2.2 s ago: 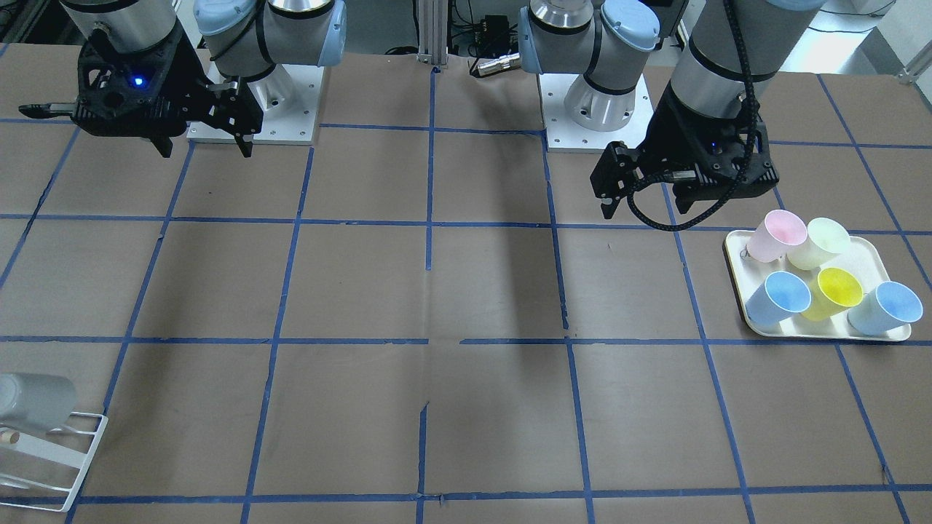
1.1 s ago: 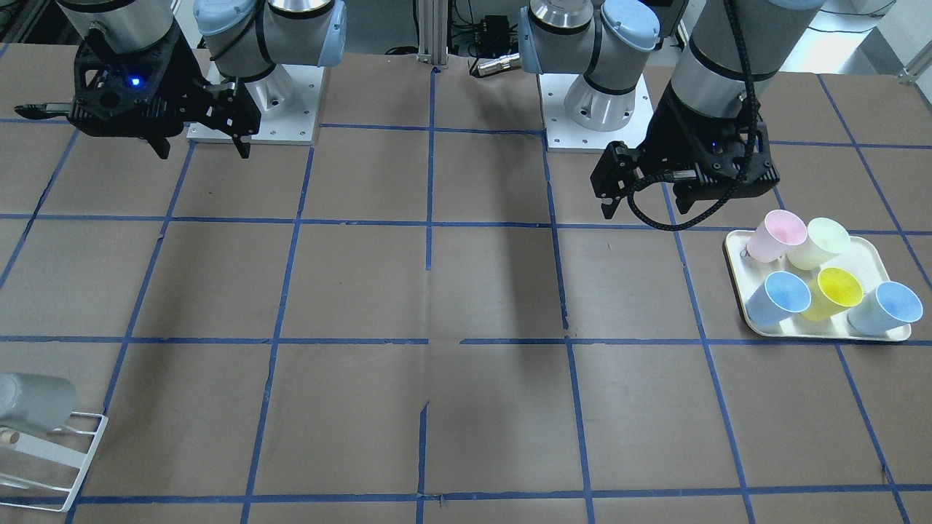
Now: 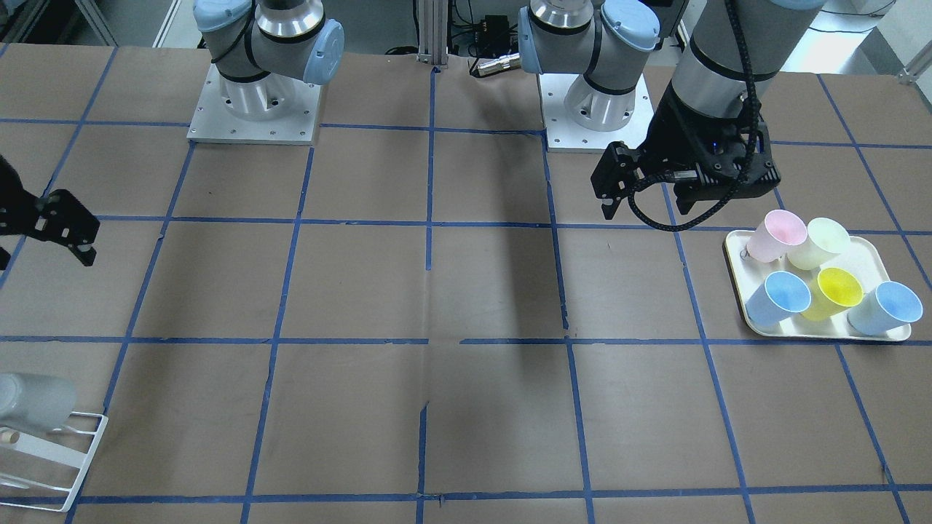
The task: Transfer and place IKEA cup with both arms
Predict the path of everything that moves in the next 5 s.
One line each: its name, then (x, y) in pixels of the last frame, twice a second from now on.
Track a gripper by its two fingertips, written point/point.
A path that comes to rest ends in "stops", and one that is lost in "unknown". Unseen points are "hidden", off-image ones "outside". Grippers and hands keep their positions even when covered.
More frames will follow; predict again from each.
robot's right gripper: (89, 259)/(10, 262) (52, 320)/outside (35, 356)/outside (40, 375)/outside (44, 385)/outside (46, 390)/outside (48, 392)/outside (45, 393)/outside stops

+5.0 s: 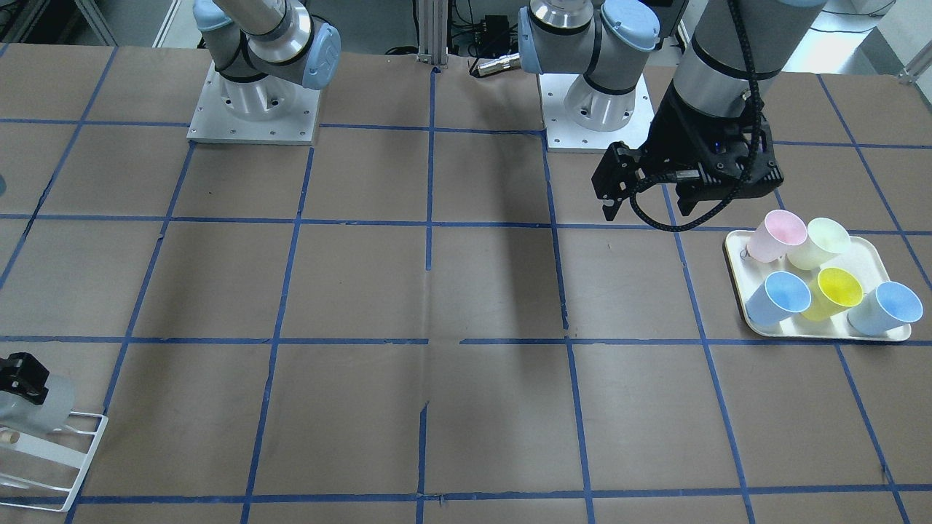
pale grey plastic cup: (35, 400) (27, 394) (31, 357) (37, 316) (99, 286) (186, 260) (273, 235) (324, 219) (355, 208) (386, 198) (396, 194)
robot's left gripper: (678, 211)/(610, 215) (678, 210)/(610, 215) (674, 206)/(606, 209) (679, 200)/(615, 202) (677, 205)/(619, 200) (644, 218)/(611, 203) (593, 225)/(593, 196) (546, 223)/(556, 170) (478, 202)/(479, 148) (438, 193)/(432, 148) (439, 199)/(433, 157)
robot's right gripper: (39, 397)/outside (32, 392)/outside (17, 361)/outside (12, 307)/outside (133, 267)/(90, 280) (223, 225)/(205, 251) (278, 205)/(278, 236) (312, 196)/(318, 226) (343, 188)/(347, 217) (371, 180)/(373, 209) (375, 182)/(377, 210)

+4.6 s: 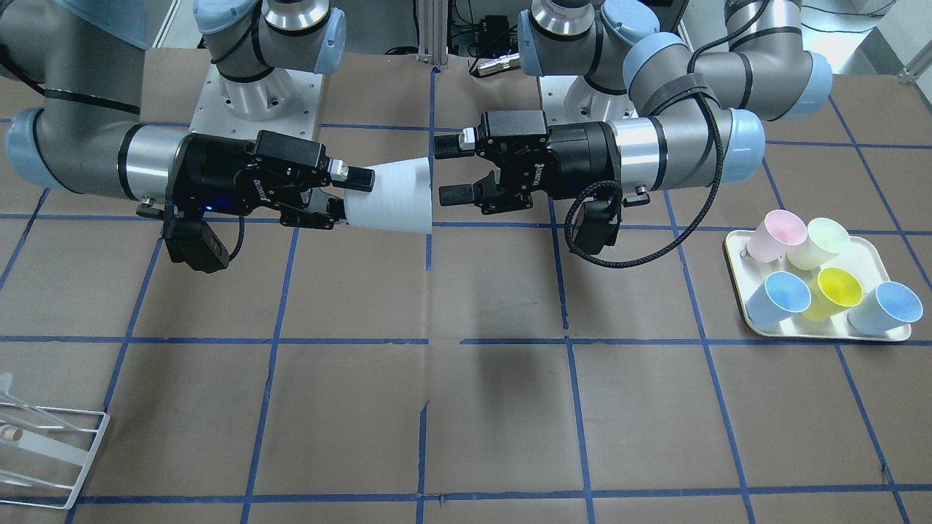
pale grey plastic cup: (390, 196) (397, 194) (404, 192) (407, 192) (410, 198) (421, 211) (432, 223) (461, 241) (509, 246) (572, 228) (669, 217)
robot's left gripper: (437, 193)/(432, 149) (439, 200)/(433, 159) (428, 204)/(422, 174) (418, 197)/(415, 183) (418, 195)/(417, 192) (420, 195)/(419, 193) (431, 209)/(430, 207) (457, 227)/(455, 225) (503, 244)/(501, 243) (553, 217)/(551, 217) (650, 207)/(647, 207)
robot's right gripper: (372, 181)/(374, 209) (376, 182)/(377, 209) (388, 178)/(388, 205) (393, 176)/(392, 203) (393, 177)/(393, 203) (380, 173)/(382, 207) (330, 189)/(331, 217) (291, 190)/(275, 205) (238, 191)/(193, 186) (240, 168)/(175, 150) (242, 166)/(173, 152)

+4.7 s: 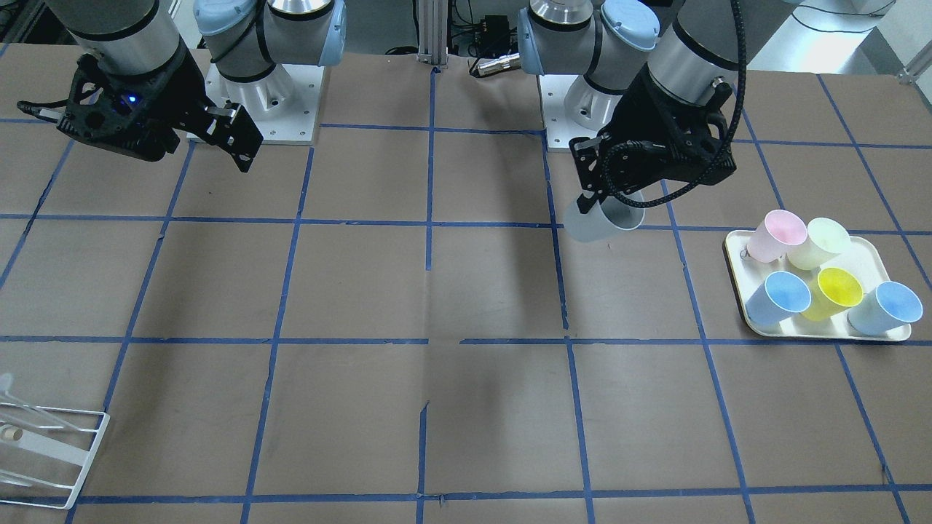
pale grey plastic cup: (603, 217) (715, 217) (827, 217) (864, 225) (881, 236) (898, 246) (896, 251) (886, 254) (877, 257) stops
robot's left gripper: (587, 210)/(584, 210) (705, 203)/(702, 203) (808, 208)/(805, 207) (869, 216)/(866, 215) (891, 214)/(889, 213) (889, 229)/(888, 227) (875, 243)/(873, 241) (863, 249)/(861, 247) (890, 245)/(865, 228) (917, 229)/(868, 200) (871, 211)/(817, 184)
robot's right gripper: (243, 166)/(176, 149) (242, 170)/(173, 157) (257, 171)/(191, 160) (263, 168)/(197, 159) (252, 167)/(184, 155) stops

